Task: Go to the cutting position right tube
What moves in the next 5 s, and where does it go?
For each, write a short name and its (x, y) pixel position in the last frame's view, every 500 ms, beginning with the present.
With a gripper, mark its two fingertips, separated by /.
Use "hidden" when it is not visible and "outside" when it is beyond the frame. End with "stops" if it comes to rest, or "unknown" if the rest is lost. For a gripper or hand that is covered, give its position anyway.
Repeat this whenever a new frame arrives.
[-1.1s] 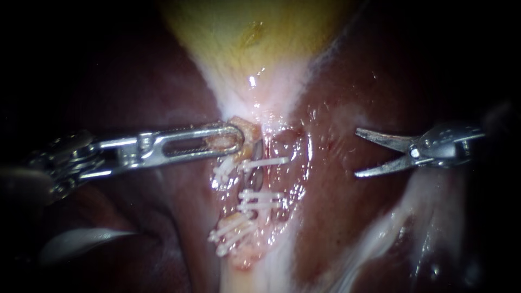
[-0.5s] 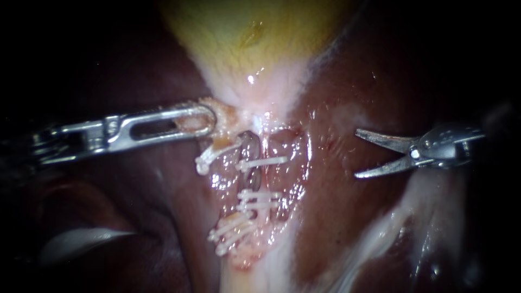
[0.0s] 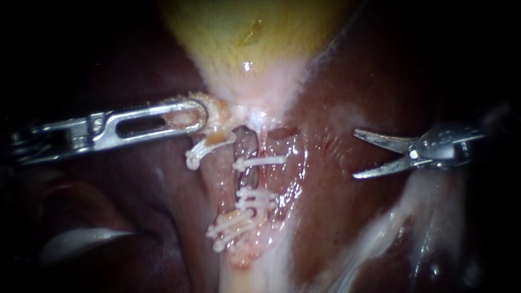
thin pink tube with white clips: (262, 174) (263, 174) (263, 174) (263, 175) (263, 175) (262, 175) (257, 174) (259, 177) (252, 177) (245, 174) (238, 171)
right gripper: (353, 132)/(353, 176) (331, 144)/(324, 185) (304, 160)/(298, 192) (283, 169)/(275, 194) (268, 173)/(259, 192) (256, 174)/(246, 186) (246, 176)/(236, 186) (237, 178)/(242, 205) (218, 186)/(234, 220) (211, 179)/(221, 210) (204, 173)/(208, 201)

